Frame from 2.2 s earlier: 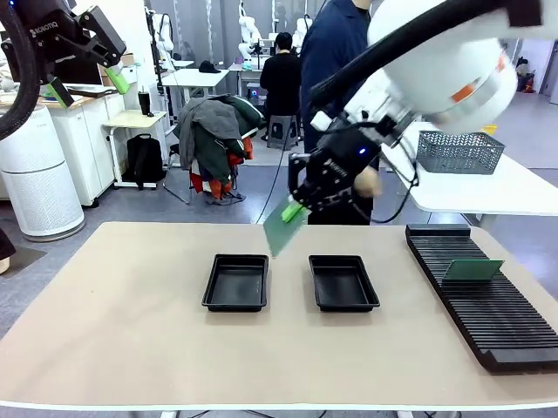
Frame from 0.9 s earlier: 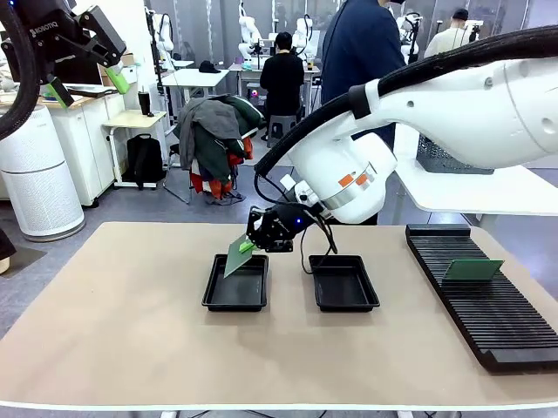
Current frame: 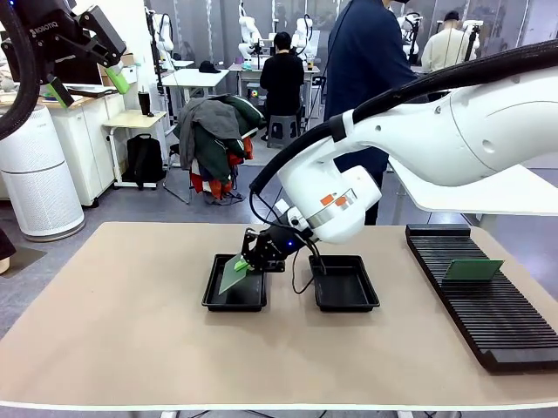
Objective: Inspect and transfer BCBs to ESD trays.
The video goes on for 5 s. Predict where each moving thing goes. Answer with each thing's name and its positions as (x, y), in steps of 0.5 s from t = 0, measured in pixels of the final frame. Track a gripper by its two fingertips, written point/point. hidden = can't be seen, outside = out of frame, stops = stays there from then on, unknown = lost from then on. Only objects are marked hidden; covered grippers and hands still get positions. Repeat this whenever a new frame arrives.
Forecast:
green circuit board: (233, 273) (230, 277) (228, 281) (227, 281) (230, 283) (233, 285) (235, 287) stops
robot's right gripper: (238, 268)/(237, 267) (234, 271)/(234, 271) (234, 274)/(233, 273) (233, 273)/(230, 271) (237, 275)/(227, 268) (247, 274)/(229, 264) (268, 260)/(234, 250) (289, 236)/(250, 232) (294, 229)/(254, 227) stops

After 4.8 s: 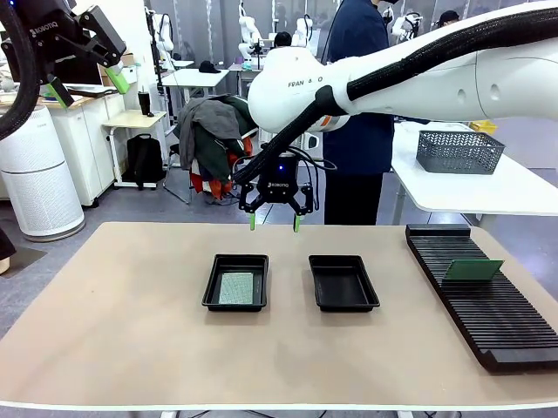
robot's left gripper: (124, 91)/(74, 104) (124, 91)/(74, 104) (124, 91)/(74, 104) (136, 109)/(86, 120) (175, 155)/(129, 164) (210, 199)/(169, 206) (228, 222)/(190, 229) (230, 244)/(194, 248) (233, 259)/(196, 261) (230, 275)/(195, 277) (228, 279)/(196, 281)
robot's right gripper: (294, 229)/(254, 226) (294, 229)/(254, 226) (294, 229)/(254, 226) (296, 224)/(255, 221) (317, 217)/(278, 205) (335, 226)/(298, 207) (344, 226)/(308, 204) stops

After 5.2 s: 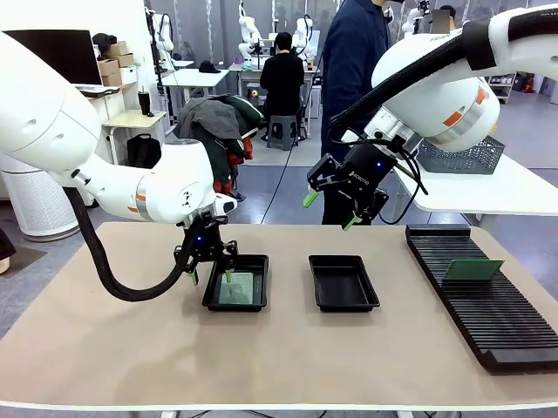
green circuit board: (236, 289) (236, 289) (236, 289) (236, 289) (236, 289) (235, 288) (235, 288) (234, 288) (229, 285) (204, 284) (166, 283)
black plastic tray: (236, 283) (236, 283) (236, 283) (236, 283) (237, 283) (237, 282) (237, 282) (235, 282) (230, 279) (204, 278) (166, 277)
robot's left gripper: (226, 280)/(198, 282) (224, 279)/(203, 280) (220, 280)/(206, 281) (215, 281)/(210, 281) (213, 281)/(212, 281) (213, 280)/(212, 280) (213, 281)/(212, 281) (213, 278)/(212, 278) (208, 278)/(207, 278) (194, 276)/(193, 276) (148, 276)/(147, 277)

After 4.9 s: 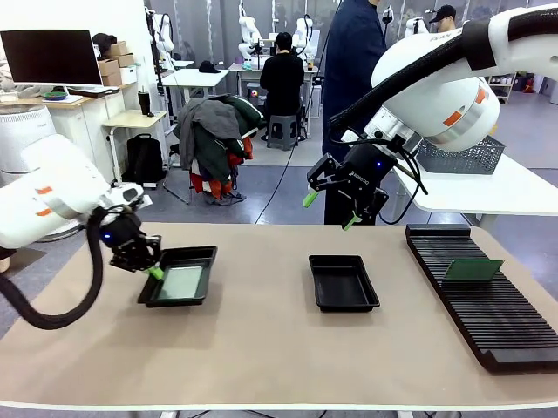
green circuit board: (180, 283) (131, 285) (112, 289) (110, 292) (111, 294) stops
black plastic tray: (179, 277) (129, 278) (109, 282) (106, 285) (107, 287) stops
robot's left gripper: (160, 277)/(159, 277) (110, 277)/(109, 277) (87, 281)/(86, 282) (86, 283)/(85, 284) (88, 285)/(86, 285) (90, 284)/(85, 286) (95, 280)/(73, 285) (80, 264)/(45, 268) (74, 247)/(32, 248) stops

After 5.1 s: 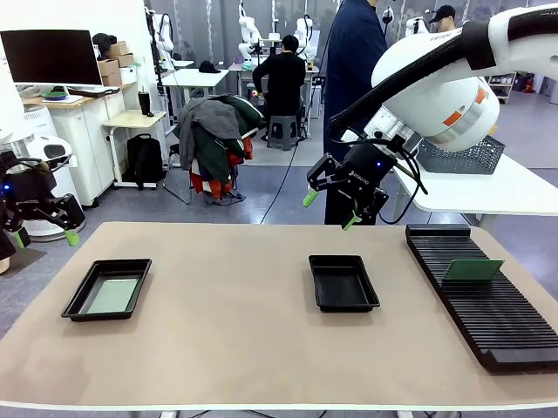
robot's right gripper: (342, 226)/(306, 204) (342, 226)/(306, 204) (343, 226)/(307, 204) (415, 212)/(375, 201) (509, 180)/(478, 194) (549, 161)/(544, 193) (553, 156)/outside (550, 161)/outside (554, 161)/outside (529, 186)/(551, 220) (501, 219)/(523, 253)

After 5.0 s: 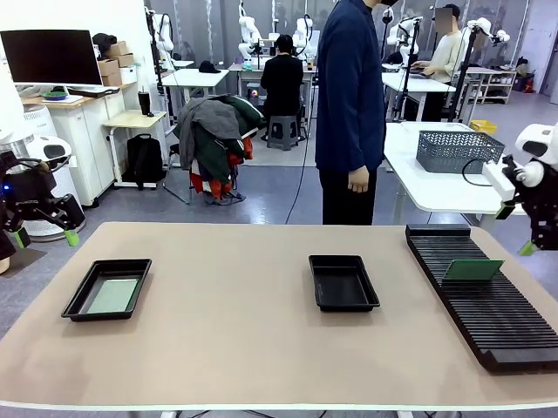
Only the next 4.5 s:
robot's right gripper: (501, 219)/(523, 253) (483, 240)/(504, 271) (475, 252)/(495, 281) (476, 253)/(493, 282) (473, 255)/(487, 281) (471, 256)/(483, 277) (474, 259)/(484, 277) (475, 263)/(483, 276) (477, 266)/(482, 274) (478, 269)/(480, 272)

